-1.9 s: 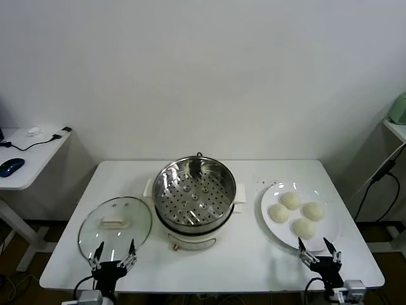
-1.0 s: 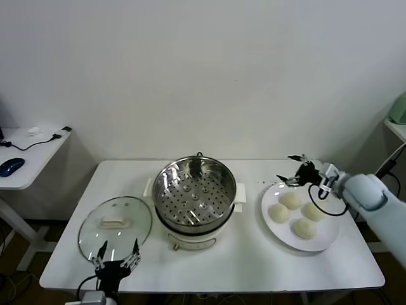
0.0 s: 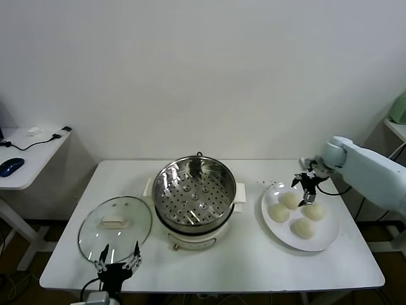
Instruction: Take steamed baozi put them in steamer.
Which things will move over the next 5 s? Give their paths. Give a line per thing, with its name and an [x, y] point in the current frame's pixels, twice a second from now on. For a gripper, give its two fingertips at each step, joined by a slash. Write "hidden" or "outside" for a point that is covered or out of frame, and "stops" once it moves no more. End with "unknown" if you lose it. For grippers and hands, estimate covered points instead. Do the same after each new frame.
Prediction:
white baozi: [291, 201] [286, 189] [282, 178] [254, 151] [200, 166] [196, 175] [195, 179] stops
robot's left gripper: [107, 246]/[136, 242] [108, 246]/[136, 242] [107, 247]/[135, 243] [109, 247]/[138, 244] [108, 248]/[137, 244] [109, 249]/[138, 245] [108, 248]/[137, 245] [108, 248]/[137, 245] [107, 248]/[137, 245] [105, 254]/[134, 251] [104, 254]/[134, 251]
robot's right gripper: [293, 189]/[298, 208] [291, 192]/[295, 210] [287, 185]/[292, 199] [229, 143]/[239, 158] [192, 167]/[209, 175] [188, 175]/[207, 181] [187, 174]/[209, 181] [228, 148]/[247, 163] [278, 178]/[288, 198] [281, 196]/[287, 216] [280, 203]/[284, 223]

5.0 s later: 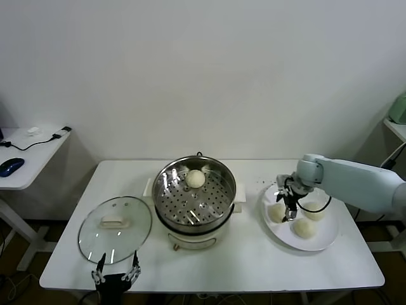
white baozi: [278, 213] [279, 210] [237, 174] [201, 172] [175, 189] [174, 195] stops
white baozi: [304, 228] [304, 228] [304, 228] [304, 228] [304, 228] [304, 228] [304, 228] [304, 228] [304, 228] [305, 228] [300, 212]
robot's left gripper: [104, 254]/[134, 251] [104, 254]/[134, 250] [104, 250]/[134, 247] [106, 247]/[136, 244] stops
robot's right gripper: [280, 203]/[284, 223] [280, 198]/[283, 213] [240, 154]/[243, 171] [186, 167]/[189, 185] [177, 182]/[179, 199] [175, 180]/[179, 203] [216, 161]/[222, 183] [288, 185]/[295, 208] [304, 211]/[311, 234] [305, 221]/[311, 242] [300, 205]/[306, 223]

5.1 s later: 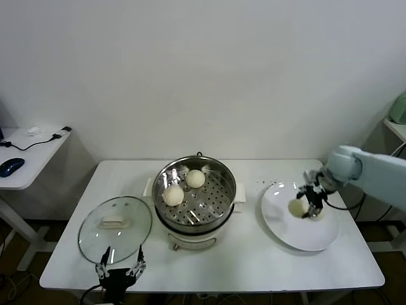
white baozi: [299, 208] [245, 204] [200, 202] [194, 211] [192, 215] stops
white baozi: [313, 211] [313, 211] [313, 211] [313, 211] [313, 211] [313, 211] [313, 211] [313, 211] [313, 211] [314, 209] [287, 174]
robot's right gripper: [293, 194]/[299, 212] [218, 163]/[235, 178] [189, 204]/[210, 209] [184, 213]/[205, 216] [181, 208]/[207, 212] [215, 165]/[237, 178] [293, 165]/[305, 186] [316, 192]/[324, 213] [315, 200]/[321, 220] [315, 203]/[320, 218] [290, 164]/[294, 180]

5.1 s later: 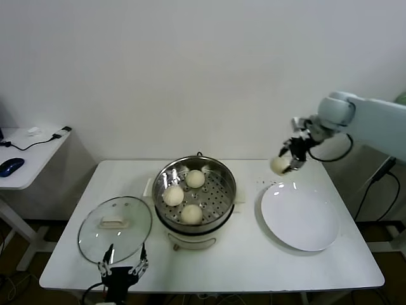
white baozi: [280, 165] [222, 170] [216, 187] [213, 195] stops
robot's left gripper: [112, 245]/[142, 244] [112, 245]/[142, 243] [111, 247]/[142, 245] [111, 247]/[142, 245] [111, 244]/[142, 242] [114, 233]/[144, 233] [113, 226]/[143, 228] [103, 223]/[134, 225] [94, 221]/[117, 230] [97, 223]/[108, 235] [102, 213]/[110, 226]
robot's right gripper: [276, 157]/[280, 173] [223, 163]/[226, 180] [216, 180]/[219, 197] [214, 184]/[218, 205] [215, 158]/[217, 180] [249, 121]/[239, 140] [281, 140]/[262, 152] [305, 190]/[284, 195] [309, 214]/[286, 215] [308, 221]/[285, 222] [308, 226]/[285, 227]

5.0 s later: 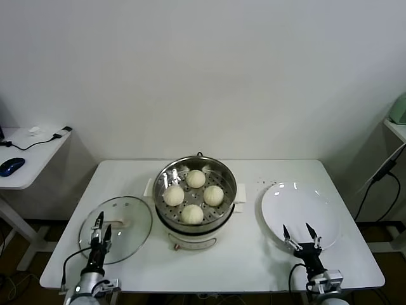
glass lid with white handle: [115, 229] [115, 229] [115, 229] [114, 210] [113, 189] [139, 185] [174, 188] [196, 190] stops
robot's left gripper: [102, 214]/[109, 226] [105, 208]/[111, 220] [107, 214]/[109, 218] [97, 210]/[98, 211] [86, 175]/[87, 177] [134, 162]/[135, 164] [177, 166]/[178, 167] [187, 171]/[188, 173] [187, 171]/[187, 172] [185, 171]/[186, 173] [185, 168]/[189, 180]
robot's right gripper: [308, 226]/[285, 226] [307, 227]/[284, 228] [305, 227]/[282, 228] [304, 223]/[281, 225] [302, 219]/[279, 222] [300, 218]/[276, 221] [305, 223]/[282, 225] [313, 226]/[289, 227] stops

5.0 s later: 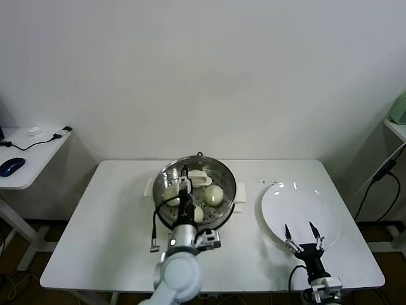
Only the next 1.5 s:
robot's left gripper: [185, 167]/[189, 181] [159, 162]/[180, 179] [106, 189]/[133, 195] [99, 210]/[125, 213]
robot's right gripper: [312, 224]/[287, 226] [314, 220]/[289, 219] [313, 216]/[289, 215] [311, 218]/[287, 216]

